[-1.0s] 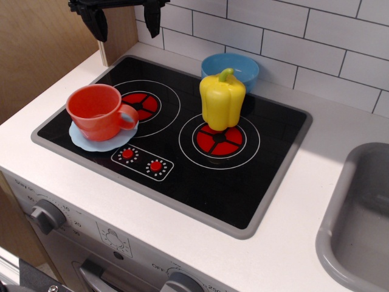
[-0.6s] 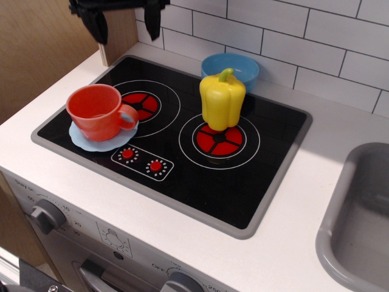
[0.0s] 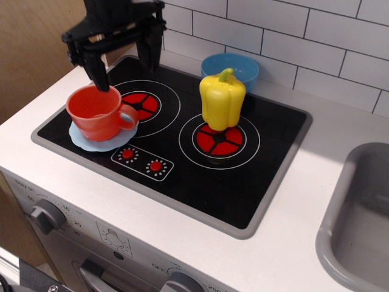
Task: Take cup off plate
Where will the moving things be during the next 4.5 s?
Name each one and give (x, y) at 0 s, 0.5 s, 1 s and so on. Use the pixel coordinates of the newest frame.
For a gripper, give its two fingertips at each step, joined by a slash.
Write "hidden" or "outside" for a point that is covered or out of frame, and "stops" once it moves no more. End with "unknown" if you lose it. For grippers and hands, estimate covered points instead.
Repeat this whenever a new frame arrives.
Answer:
red cup: (99, 113) (99, 113) (99, 113) (99, 113) (109, 115) (136, 120) (164, 125) (188, 131) (199, 141) (210, 150)
black robot gripper: (105, 91)/(152, 72) (122, 117)/(156, 88) (127, 137)/(153, 103) (133, 145)/(153, 118) (149, 142)/(157, 133) (173, 151)/(184, 142) (197, 160)/(210, 152) (216, 170)/(234, 161) (212, 182)/(248, 168) (207, 195)/(261, 176)

